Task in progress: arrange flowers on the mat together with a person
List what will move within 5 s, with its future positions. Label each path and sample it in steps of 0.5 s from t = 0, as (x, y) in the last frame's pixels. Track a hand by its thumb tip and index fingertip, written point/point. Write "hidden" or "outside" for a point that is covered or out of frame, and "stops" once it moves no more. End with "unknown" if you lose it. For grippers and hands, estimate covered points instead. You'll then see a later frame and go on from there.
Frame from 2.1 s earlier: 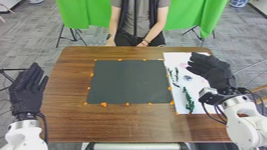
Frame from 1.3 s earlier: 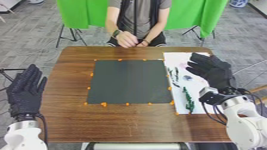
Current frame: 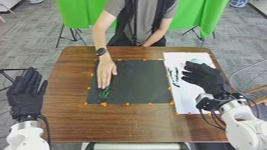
olive branched stem: hidden hidden hidden hidden (218, 99) (218, 99) (218, 99) (216, 98) (210, 95) (179, 93) (148, 90)
left robot hand: (46, 81)/(41, 75) (48, 82)/(44, 75) (50, 84)/(46, 78) (49, 84)/(46, 78) (48, 84)/(44, 78) (48, 84)/(44, 78) (50, 84)/(46, 78) (52, 85)/(49, 78) (55, 85)/(51, 79) (59, 85)/(56, 78) (62, 84)/(60, 77)
right robot hand: (182, 78)/(183, 72) (178, 81)/(179, 75) (178, 81)/(178, 75) (183, 79)/(184, 72) (211, 75)/(213, 64) (225, 88)/(236, 80) (229, 97)/(239, 89) (221, 100)/(228, 93) (215, 98)/(221, 93) (184, 95)/(189, 90) (153, 92)/(157, 87)
person's hand with wristwatch: (116, 74)/(108, 86) (115, 78)/(110, 89) (113, 56)/(108, 62) (118, 46)/(115, 50) outside outside outside outside outside outside outside

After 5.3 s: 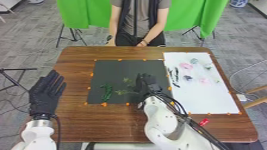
olive branched stem: (129, 88) (128, 91) (128, 95) (127, 95) (125, 92) stops
left robot hand: (65, 83)/(63, 77) (64, 84)/(62, 78) (63, 85)/(60, 78) (61, 84)/(59, 77) (64, 84)/(61, 78) (64, 85)/(61, 78) (63, 85)/(60, 78) (62, 85)/(59, 79) (60, 85)/(56, 78) (57, 84)/(53, 78) (54, 84)/(49, 77)
right robot hand: (134, 90)/(138, 85) (137, 92)/(140, 87) (140, 95)/(143, 89) (139, 98)/(142, 91) (133, 99)/(136, 93) (132, 98)/(135, 93) (132, 96)/(137, 90) (132, 93)/(139, 87) (146, 85)/(153, 79) (171, 73)/(175, 67) (195, 61)/(197, 55)

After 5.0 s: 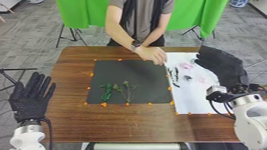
dark green forked stem: (174, 77) (170, 77) (154, 79) (148, 90) (148, 91) (148, 91) (148, 91) (148, 91) (148, 91) hidden (148, 91)
blue-grey flower: (188, 78) (188, 78) (188, 78) (188, 78) (188, 78) (188, 78) hidden hidden hidden (107, 81) (92, 88)
left robot hand: (54, 84)/(49, 77) (57, 85)/(53, 79) (58, 87)/(54, 80) (57, 88)/(52, 82) (57, 88)/(52, 82) (58, 89)/(53, 82) (59, 91)/(54, 84) (60, 92)/(56, 85) (61, 93)/(57, 86) (66, 91)/(62, 84) (69, 85)/(65, 78)
right robot hand: (195, 61)/(197, 55) (197, 60)/(198, 54) (196, 67)/(197, 62) (194, 69)/(195, 62) (193, 67)/(190, 55) (187, 78)/(191, 63) (186, 80)/(188, 70) (185, 82)/(185, 77) (169, 76)/(169, 72) (120, 79)/(119, 75) (93, 87)/(91, 82)
person's hand with wristwatch: (164, 60)/(166, 62) (169, 74)/(171, 77) (151, 78)/(152, 85) (145, 80)/(145, 88) (136, 52)/(132, 58) outside outside outside outside outside outside

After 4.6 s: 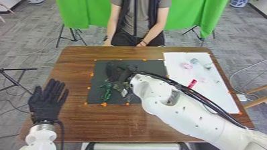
blue-grey flower: (107, 81) (88, 90) (92, 91) (93, 91) hidden (99, 94) stops
small pink flower: (204, 81) (204, 81) (204, 81) (204, 81) (204, 81) (204, 81) hidden (204, 81) (204, 81) (204, 81) (154, 77)
left robot hand: (67, 90)/(63, 83) (69, 84)/(65, 77) (70, 83)/(65, 76) (69, 84)/(65, 77) (70, 87)/(66, 80) (67, 90)/(63, 83) (64, 93)/(59, 86) (61, 94)/(57, 87) stops
right robot hand: (109, 80)/(107, 76) (89, 89)/(86, 83) (93, 90)/(89, 83) (93, 90)/(89, 82) (97, 92)/(92, 85) (117, 73)/(117, 64) (169, 58)/(170, 50) (212, 66)/(213, 60) (218, 72)/(220, 65) (214, 77)/(215, 70) (208, 81)/(209, 75)
person's hand with wristwatch: outside outside outside outside outside outside outside outside (149, 38)/(148, 43) (193, 67)/(201, 75) (148, 64)/(152, 73)

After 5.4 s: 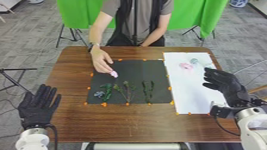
small pink flower: (114, 74) (110, 77) (107, 80) stops
white flower: hidden hidden hidden hidden (217, 81) (217, 81) (217, 81) (215, 82) (209, 82) (155, 71) (129, 74)
left robot hand: (60, 95)/(55, 88) (60, 95)/(55, 88) (60, 95)/(55, 88) (60, 95)/(55, 88) (59, 95)/(55, 89) (58, 97)/(54, 90) (59, 95)/(55, 88) (65, 90)/(61, 83) (67, 90)/(63, 83) (70, 90)/(65, 83) (73, 90)/(69, 84)
right robot hand: (203, 84)/(204, 78) (203, 84)/(204, 79) (202, 84)/(203, 79) (205, 81)/(204, 73) (207, 73)/(210, 59) (218, 67)/(222, 50) (223, 74)/(224, 65) (216, 85)/(215, 80) (211, 84)/(210, 79) (157, 72)/(156, 67) (131, 75)/(129, 70)
person's hand with wristwatch: (113, 63)/(113, 71) (114, 55)/(112, 61) (115, 48)/(112, 52) outside outside outside outside outside outside outside outside

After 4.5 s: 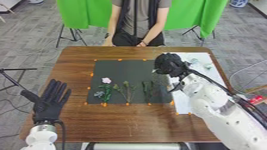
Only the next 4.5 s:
white flower: (155, 71) (129, 74) (122, 79) (119, 83) (118, 82) (117, 81) stops
left robot hand: (70, 90)/(65, 83) (73, 90)/(69, 84) (76, 90)/(72, 83) (77, 90)/(74, 83) (77, 90)/(74, 83) (77, 90)/(73, 83) (76, 90)/(73, 84) (71, 90)/(67, 84) (67, 90)/(62, 84) (66, 90)/(61, 83)
right robot hand: (157, 72)/(156, 67) (131, 75)/(129, 70) (125, 81)/(121, 75) (121, 85)/(117, 78) (120, 85)/(117, 78) (120, 85)/(116, 76) (127, 80)/(123, 70) (160, 60)/(158, 53) (185, 59)/(186, 52) (198, 68)/(200, 62)

